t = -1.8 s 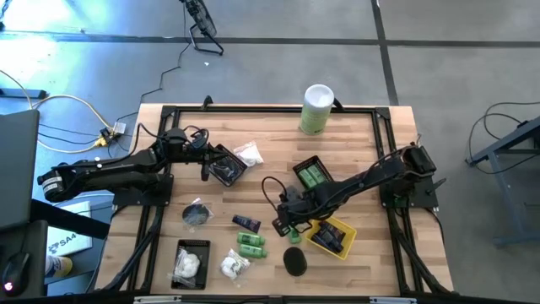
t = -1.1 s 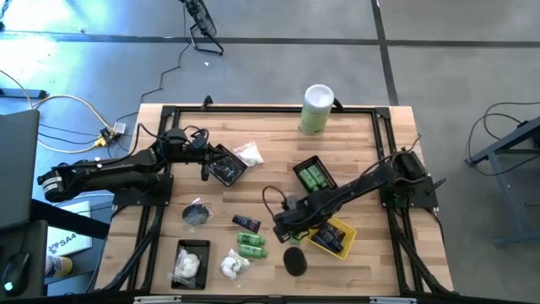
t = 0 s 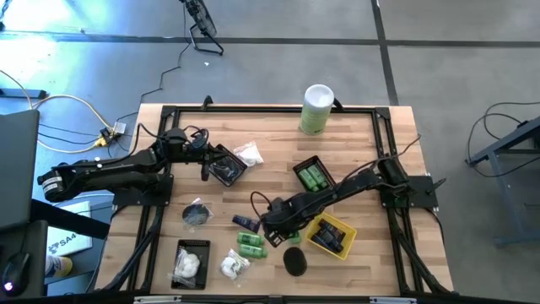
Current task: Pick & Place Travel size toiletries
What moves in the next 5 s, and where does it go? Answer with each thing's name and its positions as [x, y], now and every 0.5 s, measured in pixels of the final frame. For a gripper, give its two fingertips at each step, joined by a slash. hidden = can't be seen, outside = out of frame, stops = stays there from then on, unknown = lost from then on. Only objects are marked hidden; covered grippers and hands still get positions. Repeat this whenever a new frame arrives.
small green bottle: [292, 231] [292, 231] [292, 231] [293, 231] [295, 231] [295, 231] [296, 212] hidden hidden [315, 179] [315, 179]
robot's right gripper: [282, 230]/[286, 226] [285, 229]/[296, 220] [286, 227]/[297, 219] [287, 232]/[297, 223] [289, 231]/[296, 224] [289, 230]/[296, 224] [290, 207]/[297, 201] [302, 175]/[309, 168] [314, 175]/[321, 169] [311, 177]/[318, 171] [309, 179]/[318, 171]

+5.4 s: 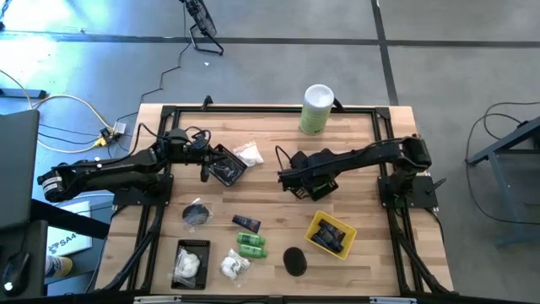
robot's left gripper: [228, 156]/[228, 156] [227, 155]/[227, 155] [227, 155]/[227, 155] [227, 155]/[227, 155] [228, 154]/[228, 154] [229, 149]/[229, 149] [234, 152]/[234, 152] [242, 151]/[242, 151] [252, 147]/[252, 147] [259, 149]/[259, 149] [261, 156]/[261, 156]
robot's right gripper: [306, 174]/[314, 167] [303, 177]/[304, 175] [283, 170]/[283, 170] [283, 165]/[283, 165] [287, 142]/[287, 142] [291, 134]/[291, 134] [300, 135]/[301, 135] [314, 132]/[314, 132] [331, 127]/[331, 127] [332, 133]/[332, 132] [332, 134]/[332, 134]

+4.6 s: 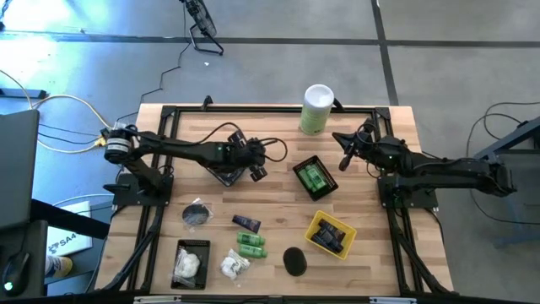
white item in clear bag: hidden hidden hidden hidden hidden hidden hidden hidden hidden [245, 148] [244, 160]
robot's left gripper: [259, 151]/[259, 151] [261, 157]/[261, 157] [259, 152]/[263, 162] [259, 149]/[264, 164] [255, 151]/[260, 166] [254, 152]/[258, 162] [255, 156]/[257, 161] [256, 159]/[257, 159] [267, 154]/[267, 154] [269, 149]/[269, 149] [261, 158]/[261, 158]

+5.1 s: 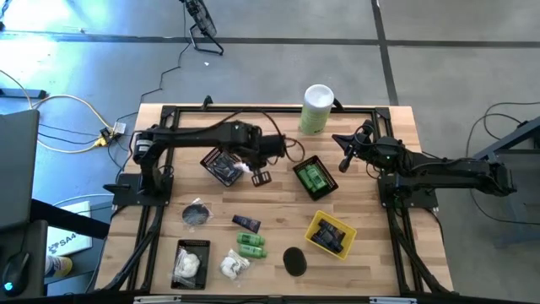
white item in clear bag: [244, 163] [237, 189] hidden hidden hidden hidden hidden [191, 264] stops
robot's left gripper: [259, 162]/[259, 162] [249, 195]/[249, 195] [224, 235]/[224, 235] [196, 255]/[196, 255] [193, 259]/[193, 259] [192, 259]/[195, 261] [207, 245]/[211, 247] [225, 225]/[225, 225] [229, 217]/[229, 217] [234, 215]/[234, 215] [233, 200]/[233, 200]
robot's right gripper: [332, 135]/[332, 135] [329, 141]/[329, 141] [326, 149]/[326, 148] [325, 152]/[325, 152] stops

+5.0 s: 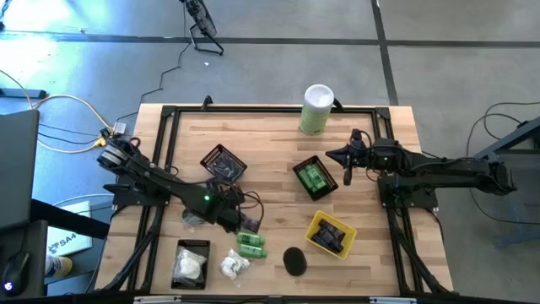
robot's left gripper: [233, 200]/[233, 200] [221, 192]/[221, 192] [223, 191]/[223, 191] [223, 186]/[224, 192] [228, 186]/[229, 200] [233, 198]/[232, 213] [238, 211]/[236, 225] [237, 214]/[235, 228] stops

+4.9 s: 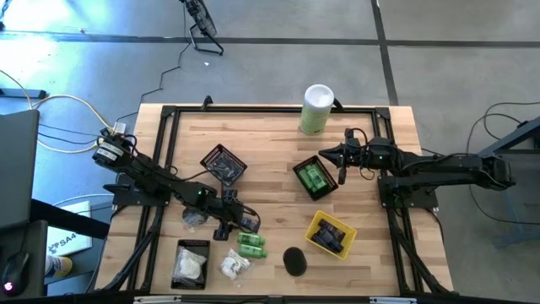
dark navy tube: [246, 223] [246, 223] [246, 223] [246, 223] [247, 206] [248, 188] [256, 165] [258, 160] stops
robot's left gripper: [241, 216]/[238, 229] [240, 218]/[238, 228] [240, 219]/[238, 227] [240, 220]/[238, 227] [238, 212]/[237, 219] [239, 187]/[239, 195] [248, 162]/[250, 170] stops
robot's right gripper: [318, 152]/[318, 152] [318, 152]/[318, 152] [318, 152]/[318, 152] [318, 152]/[318, 152] [318, 152]/[318, 152] [317, 154]/[317, 154] [317, 155]/[317, 155] [311, 156]/[311, 156] [303, 156]/[304, 151] [287, 158]/[287, 153] [270, 161]/[271, 156]

